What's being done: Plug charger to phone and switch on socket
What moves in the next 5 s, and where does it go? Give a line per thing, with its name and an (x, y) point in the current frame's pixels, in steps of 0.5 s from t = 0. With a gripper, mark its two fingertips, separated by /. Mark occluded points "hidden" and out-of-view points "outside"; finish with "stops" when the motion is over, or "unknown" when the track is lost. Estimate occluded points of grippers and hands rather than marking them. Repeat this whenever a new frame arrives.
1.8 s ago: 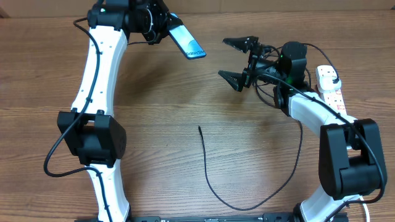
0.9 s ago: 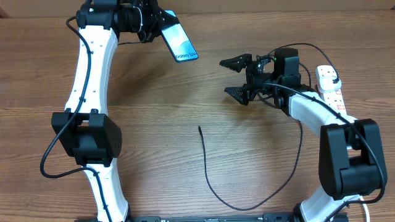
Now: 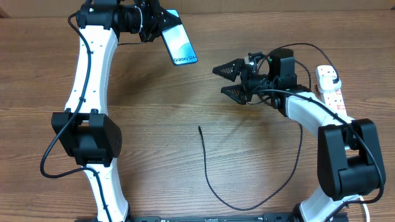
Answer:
Galaxy smartphone: (178, 38) (178, 37) (178, 34) (176, 32) (169, 30) (162, 28) (161, 27) (161, 27) (161, 26) (161, 20) (161, 6)
black charger cable: (272, 126) (272, 126) (272, 126) (272, 126) (272, 126) (272, 126) (272, 126) (272, 126) (271, 125) (267, 118) (256, 103)
robot's left gripper: (179, 21)/(179, 21) (179, 20)/(179, 20) (179, 16)/(180, 15) (179, 15)/(179, 14) (161, 11)/(162, 10) (161, 9)/(162, 8) (161, 9)/(162, 8) (161, 9)/(162, 8) (161, 10)/(162, 8) outside outside
robot's right gripper: (214, 72)/(222, 89) (220, 76)/(237, 92) (224, 101)/(250, 108) (200, 121)/(228, 117) (195, 126)/(223, 121) (192, 133)/(220, 127) (188, 143)/(212, 136) (196, 139)/(204, 137) (205, 135)/(205, 135) (194, 112)/(195, 112) (180, 63)/(180, 63)

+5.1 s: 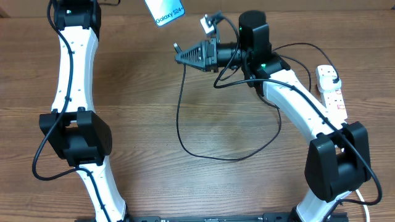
robot's right gripper: (177, 58)/(177, 58) (175, 49)/(175, 49) (175, 45)/(175, 45) (175, 44)/(175, 44) (175, 44)/(175, 44) (175, 43)/(175, 43) (175, 41)/(175, 41) (175, 39)/(175, 39) stops

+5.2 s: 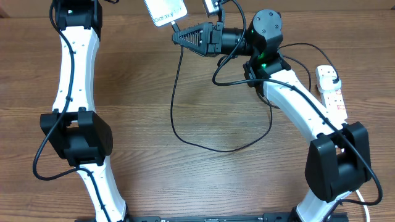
robot's right gripper: (175, 37)/(175, 37) (175, 36)/(175, 36) (175, 36)/(175, 36) (176, 35)/(176, 35) (179, 31)/(179, 31) (181, 28)/(181, 28) (181, 27)/(181, 27) (187, 23)/(187, 23) (184, 25)/(184, 25) stops

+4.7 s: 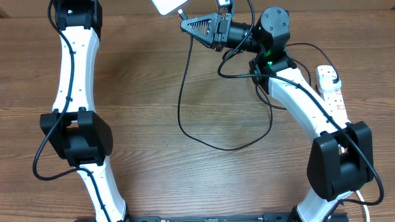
Galaxy smartphone: (169, 1) (171, 2) (171, 2) (171, 2) (171, 2) (171, 2) (171, 2) (172, 2) (174, 2) stops

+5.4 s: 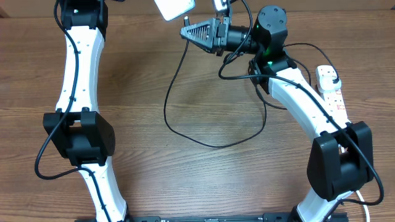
Galaxy smartphone: (173, 3) (170, 5) (171, 5) (173, 5) (175, 5) (175, 6) (174, 7) stops
robot's right gripper: (183, 33)/(183, 33) (182, 41)/(182, 41) (182, 37)/(182, 37) (182, 37)/(182, 37) (182, 38)/(182, 38) (182, 39)/(182, 39) (182, 43)/(182, 43) (181, 47)/(181, 47) stops

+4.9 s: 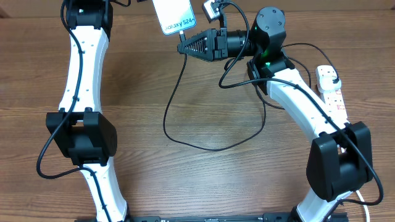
Galaxy smartphone: (173, 10) (174, 12) (174, 13) (176, 15) (179, 19) (168, 18) (157, 22) (178, 53) (186, 74) (189, 92) (192, 107)
black charger cable: (248, 96) (248, 97) (248, 98) (248, 98) (247, 99) (245, 98) (243, 99) (247, 109) (247, 115) (251, 123) (254, 129)
robot's left gripper: outside outside outside outside outside outside outside (186, 39)/(186, 39) (192, 61)/(193, 61) (194, 80)/(194, 79) (197, 96)/(197, 96)
robot's right gripper: (180, 47)/(180, 47) (180, 51)/(180, 51) (180, 53)/(180, 53) (181, 55)/(181, 55) (181, 49)/(181, 50) (189, 37)/(191, 45) (219, 51)/(230, 68) (227, 52)/(241, 66) (228, 56)/(243, 70) (229, 58)/(244, 72) (229, 59)/(244, 73)

